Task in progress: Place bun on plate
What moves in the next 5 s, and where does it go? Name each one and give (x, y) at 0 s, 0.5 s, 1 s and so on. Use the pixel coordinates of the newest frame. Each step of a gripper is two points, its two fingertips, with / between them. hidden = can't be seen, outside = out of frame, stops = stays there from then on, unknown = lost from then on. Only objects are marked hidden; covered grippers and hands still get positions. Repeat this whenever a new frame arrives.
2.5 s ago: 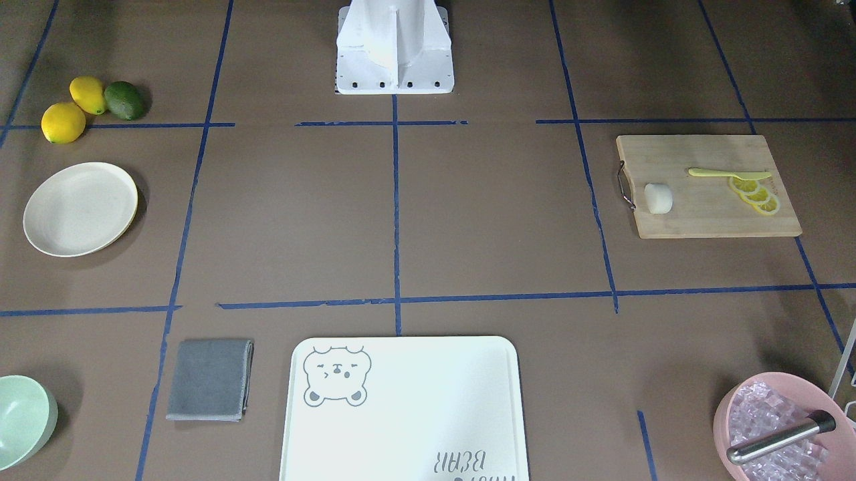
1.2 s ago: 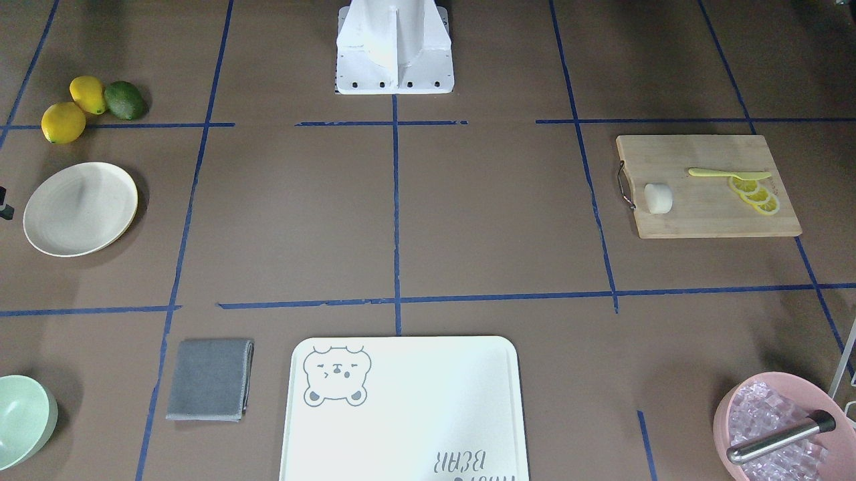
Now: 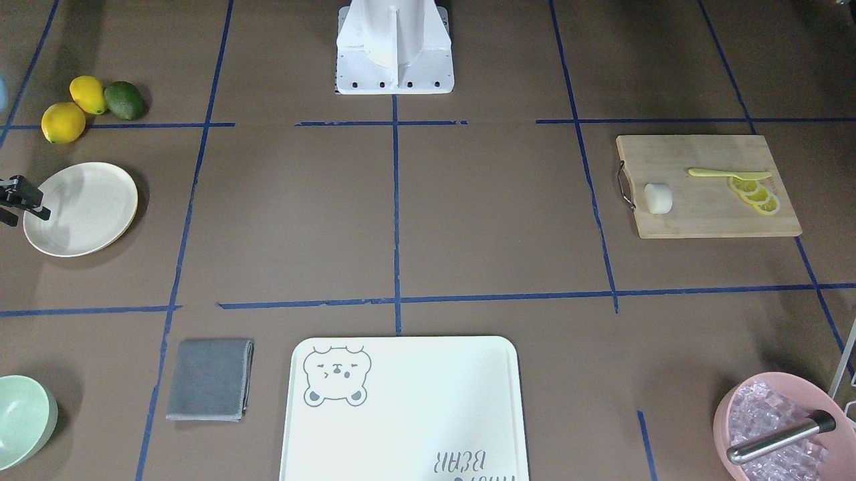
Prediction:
round white plate: (80, 208) (103, 208) (132, 209) (243, 211) (355, 213) (403, 214) stops
robot's left gripper: outside outside outside outside outside outside outside outside outside outside outside/(821, 193)
robot's right gripper: (52, 213)/(27, 219) (45, 211)/(44, 211) (74, 210)/(73, 211) (188, 227)/(187, 227) (323, 216)/(321, 216) (360, 202)/(353, 203) (310, 225)/(267, 225) (144, 235)/(87, 244) outside outside outside

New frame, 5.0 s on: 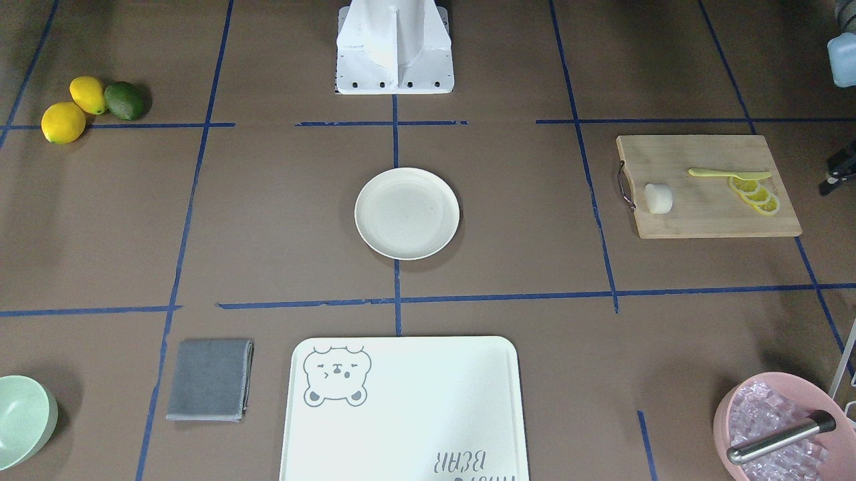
small white bun: (658, 198) (658, 198) (658, 198) (649, 199) (640, 200) (632, 200) (528, 201) (425, 202) (403, 203) stops
robot's left gripper: outside/(827, 192) (757, 207)/(710, 203) (695, 196)/(652, 195) (677, 195)/(642, 193) (656, 196)/(642, 195) (599, 203)/(586, 202) (472, 191)/(459, 192) (408, 196)/(393, 198) (411, 198)/(385, 201) (466, 188)/(418, 188) (647, 199)/(594, 187)

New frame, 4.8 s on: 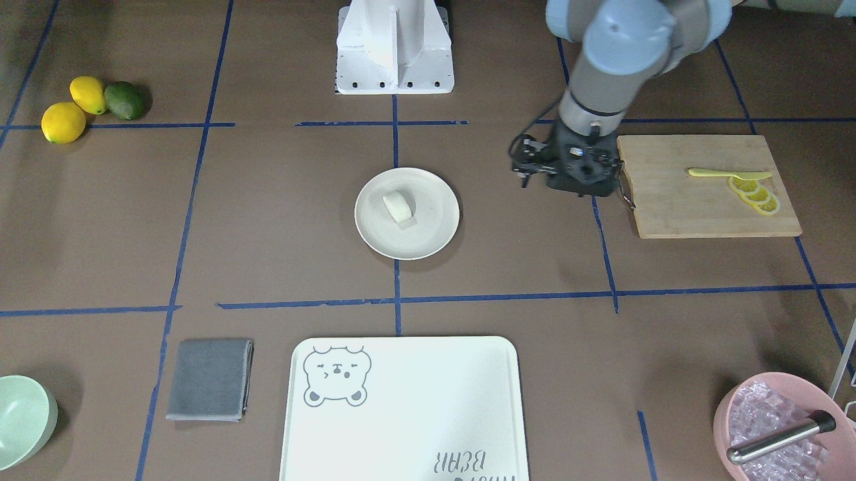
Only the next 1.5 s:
robot's left gripper: (578, 193)/(526, 185) (811, 192)/(754, 177) outside outside

